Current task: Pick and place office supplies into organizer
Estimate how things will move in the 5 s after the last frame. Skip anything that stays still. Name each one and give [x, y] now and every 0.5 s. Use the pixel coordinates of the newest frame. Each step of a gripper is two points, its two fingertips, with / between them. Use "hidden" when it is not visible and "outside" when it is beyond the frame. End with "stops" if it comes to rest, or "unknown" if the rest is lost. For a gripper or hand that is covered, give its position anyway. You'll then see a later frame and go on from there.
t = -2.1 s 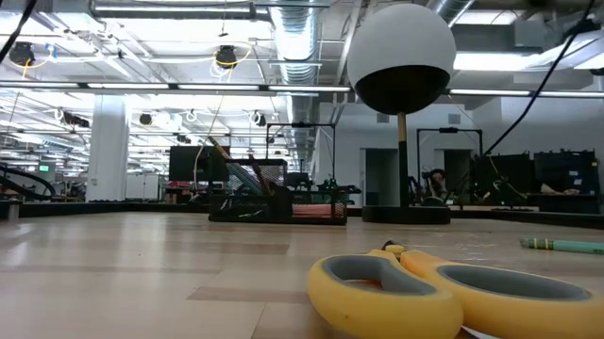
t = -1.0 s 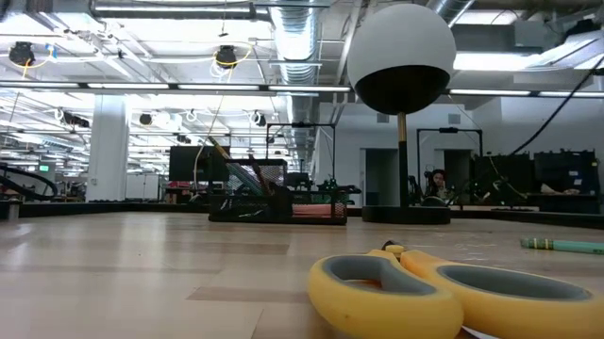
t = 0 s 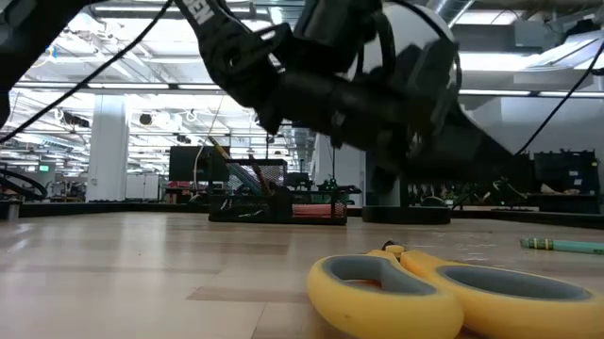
green pencil: [578, 247] [578, 247] [578, 246] [576, 245] [542, 238] [498, 231] [486, 230] [482, 229] [480, 229] [478, 231] [492, 233]
robot's left gripper: [496, 170]/[517, 154] [536, 201]/[552, 204] [571, 264]/[592, 270] [553, 294]/[555, 295] [500, 251]/[501, 251] [429, 196]/[429, 196] [433, 180]/[439, 180] [423, 233]/[434, 233] [421, 252]/[434, 255] [430, 243]/[452, 245] [440, 254]/[474, 254]

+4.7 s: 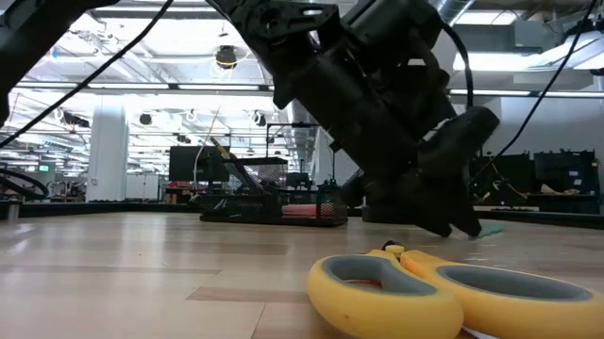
green pencil: [478, 233] [502, 233] [502, 233] [502, 233] [503, 232] [509, 232] stops
robot's left gripper: [451, 241]/[477, 239] [460, 233]/[498, 228] [523, 199]/[573, 183] [418, 103]/[458, 88] outside outside outside outside [295, 23]/[327, 4] [301, 36]/[332, 20] [301, 38]/[332, 23]
robot's right gripper: outside outside outside [548, 214]/[548, 214] [554, 220]/[554, 220] [514, 239]/[514, 239] [493, 171]/[493, 171] [514, 77]/[514, 77] [525, 152]/[525, 152] [576, 225]/[576, 225] [588, 253]/[588, 253]

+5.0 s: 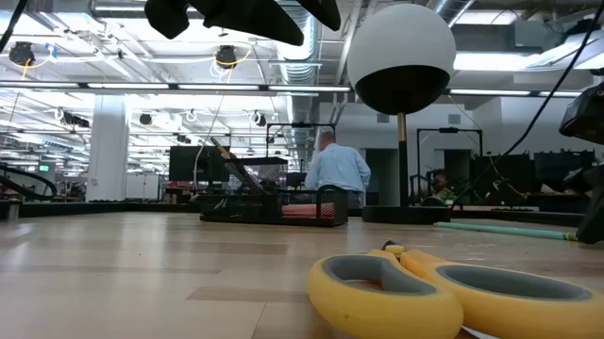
green pencil: [512, 232] [500, 230] [488, 228] [483, 227] [482, 227] [468, 227] [458, 238] [467, 247] [488, 248] stops
robot's left gripper: [301, 38]/[332, 23] [302, 41]/[333, 27] [306, 53]/[336, 40] [306, 55]/[336, 43] [309, 67]/[339, 57] [310, 67]/[340, 57] [309, 70]/[340, 60] [310, 77]/[341, 67] [313, 81]/[344, 69] [314, 81]/[346, 69] [314, 89]/[346, 77]
robot's right gripper: [588, 253]/[588, 253] [557, 226]/[557, 226] [517, 172]/[517, 172] [508, 203]/[508, 203] [508, 222]/[508, 222] [495, 229]/[495, 229] [487, 235]/[487, 235] [476, 228]/[474, 228] [492, 198]/[464, 192] [475, 206]/[443, 200] [498, 251]/[468, 245]

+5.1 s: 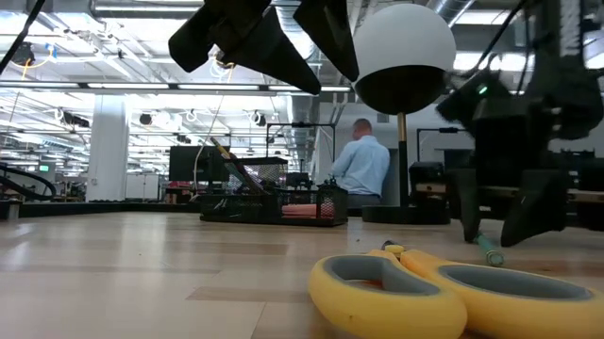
green pencil: [487, 248] [444, 244] [443, 244] [379, 244] [357, 199] [334, 153] [311, 108] [290, 130] [274, 147] [271, 159] [275, 167]
yellow-handled scissors: [441, 287] [441, 287] [441, 287] [392, 279] [377, 273] [362, 267] [347, 261] stops
robot's left gripper: [317, 88]/[350, 75] [319, 90]/[352, 76] [319, 86]/[353, 71] outside outside outside outside outside outside outside outside
robot's right gripper: [499, 252]/[468, 248] [470, 266]/[444, 263] [461, 273]/[439, 270] [413, 267]/[410, 266] [336, 192]/[334, 192] [270, 159]/[271, 159] [312, 107]/[313, 107] [309, 107]/[309, 106] [285, 139]/[286, 138] [283, 149]/[283, 149] [274, 146]/[274, 144]

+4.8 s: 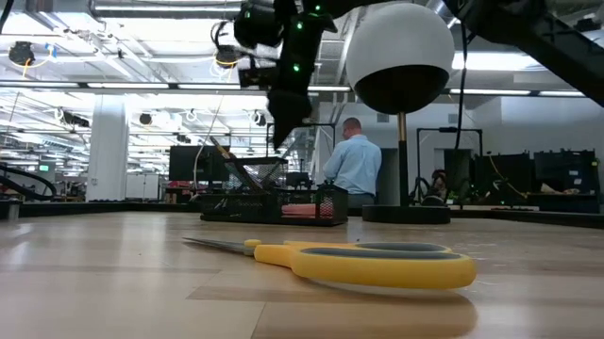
yellow-handled scissors: [347, 261] [347, 261] [347, 261] [347, 261] [347, 261] [347, 261] [347, 261] [348, 261] [355, 260] [324, 186] [302, 139]
robot's left gripper: outside outside [171, 10]/[182, 3] [207, 19]/outside [214, 49]/[219, 25] [215, 65]/[220, 44] [215, 65]/[220, 44] [211, 72]/[215, 54] [207, 77]/[211, 60] [213, 62]/[220, 42] [205, 18]/[216, 0]
robot's right gripper: [276, 149]/[276, 148] [279, 124]/[280, 122] outside outside [474, 192]/[448, 195] [407, 229]/[393, 225] [398, 225]/[387, 223] [412, 226]/[400, 225] [405, 275]/[393, 266] [383, 242]/[381, 241] [336, 66]/[336, 67]

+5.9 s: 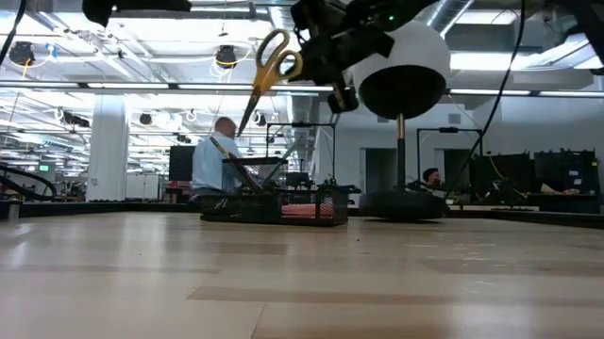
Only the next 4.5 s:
yellow-handled scissors: [270, 75] [283, 98] [291, 122] [297, 182] [293, 230] [293, 230] [290, 230] [285, 229] [280, 229] [277, 229]
robot's left gripper: [195, 9]/outside outside outside outside outside [231, 84]/[243, 54] [222, 187]/[239, 181] [243, 236]/[260, 238] [247, 234]/[265, 237] [248, 238]/[249, 238]
robot's right gripper: [288, 75]/[289, 76] [305, 98]/[306, 99] [298, 94]/[301, 98] [298, 88]/[305, 101] [340, 39]/[340, 59] outside/[430, 11] outside outside outside outside

